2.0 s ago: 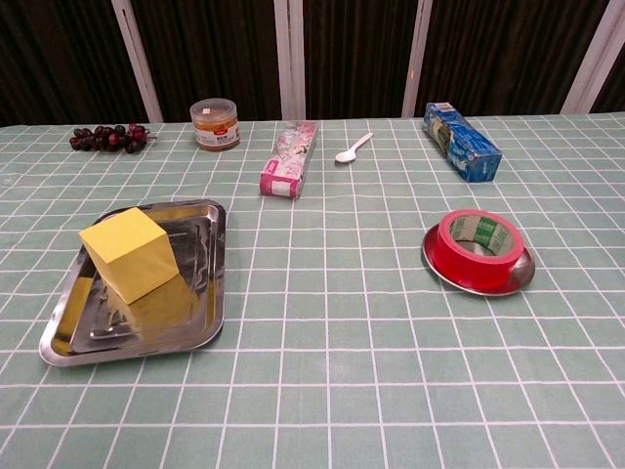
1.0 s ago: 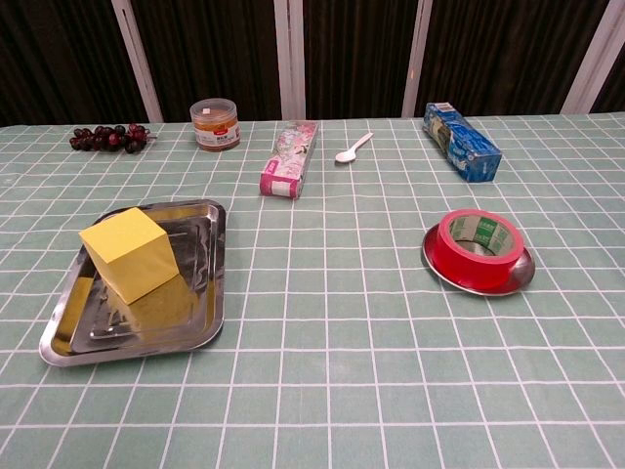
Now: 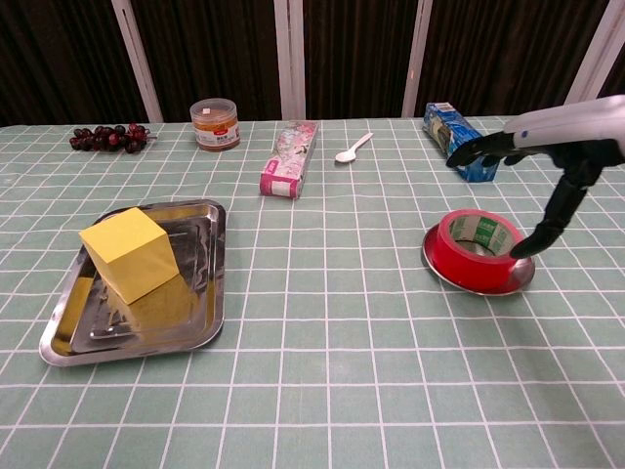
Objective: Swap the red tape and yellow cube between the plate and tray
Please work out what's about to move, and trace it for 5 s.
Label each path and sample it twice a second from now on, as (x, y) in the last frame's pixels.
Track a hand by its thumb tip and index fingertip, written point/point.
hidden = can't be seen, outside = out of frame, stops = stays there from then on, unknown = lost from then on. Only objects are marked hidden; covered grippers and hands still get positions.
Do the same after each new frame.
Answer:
red tape roll: (478, 248) (478, 248) (478, 248) (479, 250) (476, 249) (465, 240) (410, 216) (343, 215) (315, 223) stops
right robot hand: (512, 254)/(448, 164) (469, 267)/(416, 191) (481, 278)/(427, 206) (479, 276)/(429, 210) (476, 271)/(430, 215) (464, 263)/(423, 215) (409, 242)/(367, 191) (336, 240)/(305, 188) (307, 246)/(279, 190) (329, 238)/(289, 163) (441, 195)/(396, 105)

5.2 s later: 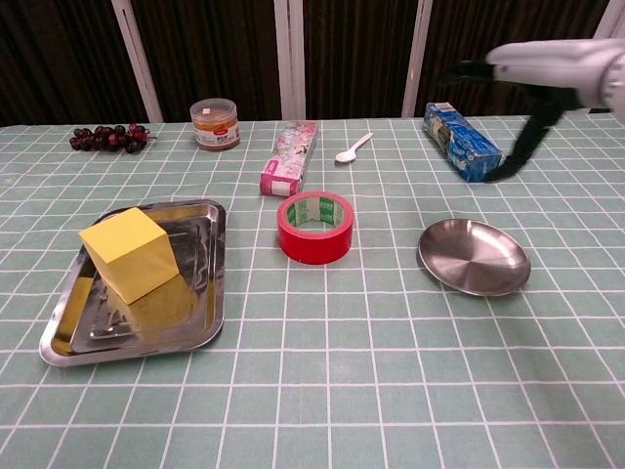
yellow cube: (130, 255) (130, 255) (130, 255) (130, 255) (132, 254) (157, 220) (232, 225) (330, 271) (343, 288) stops
left robot hand: outside outside (73, 239)/(144, 155) (90, 265)/(161, 185) (108, 277)/(173, 210) (138, 244)/(195, 182) (211, 250)/(266, 186) (307, 294)/(363, 233) (335, 301)/(401, 227) (285, 203)/(343, 126) (282, 227)/(332, 160)

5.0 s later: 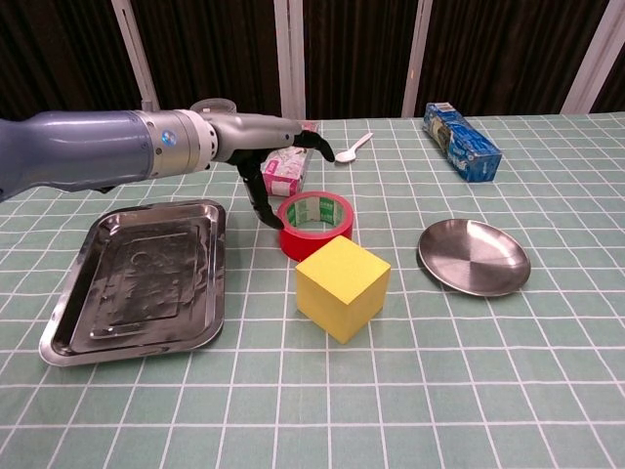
red tape roll: (315, 228) (315, 228) (318, 230) (324, 206) (208, 192) (147, 228) (143, 251) (146, 262) stops
left robot hand: (282, 227)/(332, 160) (299, 251)/(351, 183) (307, 259)/(361, 198) (319, 237)/(368, 176) (201, 224)/(257, 161) (135, 259)/(194, 198) (107, 231)/(175, 148) (93, 203)/(168, 104) outside outside outside
right robot hand: outside outside outside outside outside outside outside outside (454, 310)/(353, 186) (353, 324)/(253, 221) (353, 329)/(264, 247)

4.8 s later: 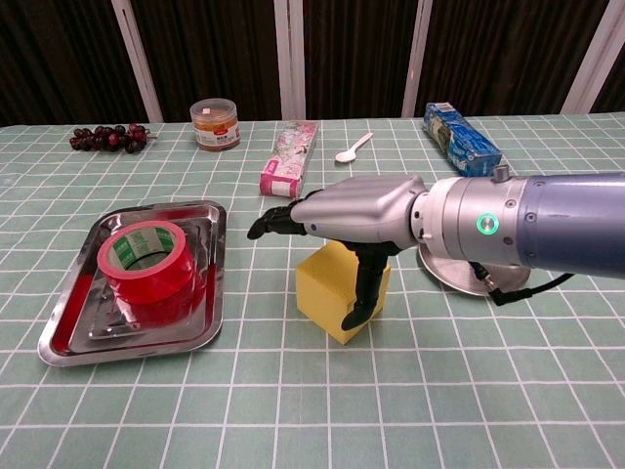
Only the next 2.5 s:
yellow cube: (343, 288) (347, 284) (391, 262) (488, 223) (493, 237) (485, 242)
right robot hand: (344, 327)/(250, 236) (355, 322)/(281, 255) (388, 292)/(338, 243) (482, 245)/(437, 202) (495, 253)/(437, 199) (506, 251)/(432, 179)

